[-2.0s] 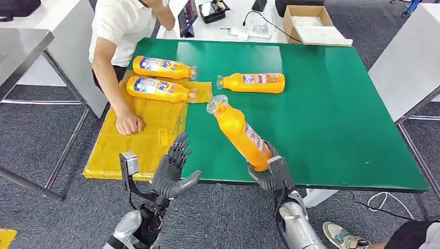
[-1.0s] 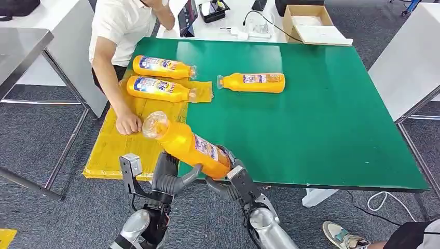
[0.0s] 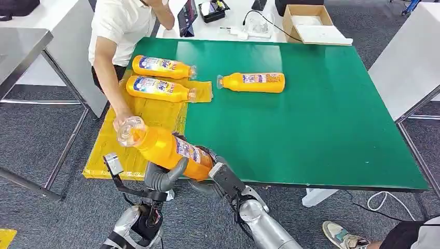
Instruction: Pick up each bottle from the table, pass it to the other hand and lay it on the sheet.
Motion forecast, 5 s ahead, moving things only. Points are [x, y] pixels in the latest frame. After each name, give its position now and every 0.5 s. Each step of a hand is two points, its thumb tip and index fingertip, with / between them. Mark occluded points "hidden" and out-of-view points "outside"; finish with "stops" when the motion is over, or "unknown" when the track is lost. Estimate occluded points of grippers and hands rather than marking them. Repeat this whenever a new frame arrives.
orange detergent bottle: [168, 150] [171, 153] [166, 150] [135, 132] [145, 130] [156, 131] [160, 137] [171, 144] stops
left robot hand: [186, 159]/[175, 133] [190, 164]/[182, 137] [184, 160]/[175, 134] [156, 139]/[118, 131] [158, 138]/[137, 121] [162, 141]/[157, 115] [167, 146]/[164, 123] [177, 153]/[177, 131] [177, 154]/[177, 125] [184, 152]/[181, 118] [183, 145]/[170, 117]
right robot hand: [190, 181]/[199, 146] [186, 186]/[197, 143] [184, 191]/[197, 145] [221, 165]/[254, 126] [229, 165]/[262, 127] [231, 165]/[264, 128] [225, 166]/[259, 129] [220, 166]/[249, 129] [226, 168]/[243, 133] [233, 168]/[244, 134] [239, 171]/[252, 139]
human hand (person in white shirt) on the left: [132, 125]/[124, 131] [115, 126]/[108, 131] [115, 126]/[108, 131] [115, 125]/[108, 131] [114, 125]/[107, 130] [113, 125]/[107, 129] [114, 125]/[107, 129] [114, 125]/[107, 130] [115, 125]/[109, 130] [117, 125]/[110, 130] [136, 121]/[129, 128]
human hand (person in black shorts): outside outside outside outside outside [408, 118]/[398, 129] [386, 126]/[379, 137] [377, 132]/[372, 141] [406, 123]/[401, 127] [428, 115]/[423, 119] outside

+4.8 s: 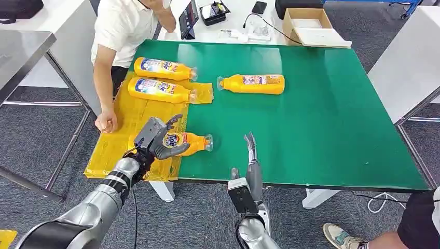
orange detergent bottle: [168, 144] [168, 144] [167, 144] [165, 144] [161, 144] [154, 123] [154, 106] stops
orange detergent bottle: [252, 83] [255, 92] [258, 101] [258, 114] [254, 136] [253, 145] [253, 145] [253, 145] [256, 144] [259, 144] [260, 142]
left robot hand: [188, 145]/[181, 116] [174, 144]/[153, 118] [160, 143]/[124, 120] [159, 146]/[115, 121] [178, 156]/[134, 121] [193, 161]/[153, 115] [196, 162]/[157, 113] [198, 160]/[161, 112] [206, 160]/[174, 110] [215, 160]/[188, 109] [217, 159]/[191, 108]
right robot hand: [234, 169]/[246, 136] [246, 175]/[262, 144] [259, 180]/[277, 153] [260, 182]/[283, 155] [246, 180]/[275, 148] [247, 168]/[274, 133] [249, 165]/[274, 130] [251, 160]/[275, 128] [258, 157]/[281, 128] [265, 154]/[287, 127] [268, 154]/[287, 129]
human hand (person in white shirt) on the left: [116, 125]/[110, 131] [165, 116]/[159, 124] [214, 106]/[207, 117] [235, 107]/[230, 121] [213, 123]/[214, 141] [190, 120]/[187, 136] [184, 105]/[180, 120] [142, 123]/[132, 136] [125, 132]/[115, 142] [116, 137]/[108, 143] [115, 138]/[107, 144]
human hand (person in black shorts): outside outside outside outside outside [437, 77]/[425, 71] [437, 81]/[417, 71] [434, 75]/[415, 62] [427, 78]/[410, 66] [420, 84]/[403, 73] [419, 85]/[403, 78]

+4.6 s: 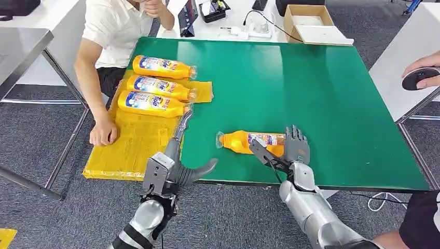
orange detergent bottle: [260, 144] [260, 142] [260, 140] [258, 135] [252, 131] [253, 129] [234, 129] [189, 147] [180, 149] [175, 149] [174, 149]
left robot hand: [217, 160]/[190, 109] [217, 159]/[191, 108] [218, 157]/[191, 107] [216, 157]/[190, 110] [212, 159]/[186, 117] [209, 160]/[186, 120] [208, 166]/[191, 129] [211, 169]/[192, 130] [207, 166]/[188, 128] [202, 164]/[190, 134] [201, 164]/[188, 135]
right robot hand: [267, 154]/[288, 127] [269, 154]/[287, 130] [271, 153]/[286, 132] [269, 155]/[283, 134] [262, 159]/[277, 136] [259, 158]/[276, 136] [239, 159]/[257, 134] [212, 179]/[217, 142] [203, 179]/[207, 143] [197, 180]/[202, 143] [195, 182]/[199, 143]
human hand (person in black shorts): [418, 85]/[402, 75] [420, 86]/[403, 78] [421, 86]/[404, 82] [422, 86]/[405, 84] outside outside outside outside outside outside outside

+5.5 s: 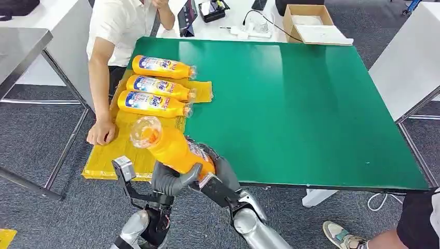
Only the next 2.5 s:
orange detergent bottle: [174, 149] [170, 145] [165, 141] [161, 136] stops
left robot hand: [200, 165]/[186, 136] [188, 159]/[179, 132] [176, 153]/[171, 127] [164, 147]/[164, 122] [166, 150]/[166, 119] [168, 153]/[167, 117]
right robot hand: [192, 183]/[197, 142] [189, 188]/[196, 145] [185, 193]/[196, 147] [182, 197]/[195, 149] [180, 199]/[194, 151] [178, 200]/[192, 153]

